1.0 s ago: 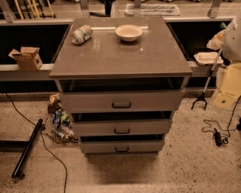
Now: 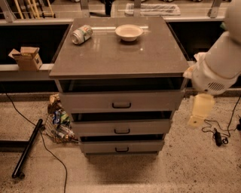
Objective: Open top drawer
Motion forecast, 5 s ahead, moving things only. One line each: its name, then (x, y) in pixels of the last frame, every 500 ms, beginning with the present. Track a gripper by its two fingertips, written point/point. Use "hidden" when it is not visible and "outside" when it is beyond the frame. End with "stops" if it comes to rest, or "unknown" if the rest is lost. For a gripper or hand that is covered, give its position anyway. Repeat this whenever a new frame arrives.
gray drawer with black handle: (122, 97) (122, 97) (122, 97) (122, 97) (122, 97) (122, 97) (122, 97) (122, 97) (122, 97) (122, 100) (122, 104)
robot gripper: (193, 126)/(184, 75) (180, 129)/(172, 84) (168, 133)/(160, 92) (160, 130)/(151, 91) (153, 125)/(143, 89) (148, 122)/(140, 87) (144, 120)/(136, 85) (141, 121)/(135, 88) (138, 121)/(134, 92) (138, 119)/(134, 100) (139, 118)/(136, 107)

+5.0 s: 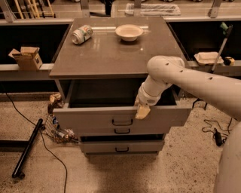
gray drawer with black handle: (122, 104) (122, 104) (122, 104) (122, 104) (122, 106) (122, 109) (123, 112) (123, 115) stops
robot gripper: (139, 118)/(136, 107) (141, 125)/(135, 101) (145, 131)/(138, 99) (149, 137)/(143, 101) (152, 136)/(147, 109) (153, 131)/(150, 118) (153, 134)/(151, 122) (154, 141)/(151, 120) (156, 148)/(153, 112) (163, 141)/(159, 95) (170, 130)/(165, 77)

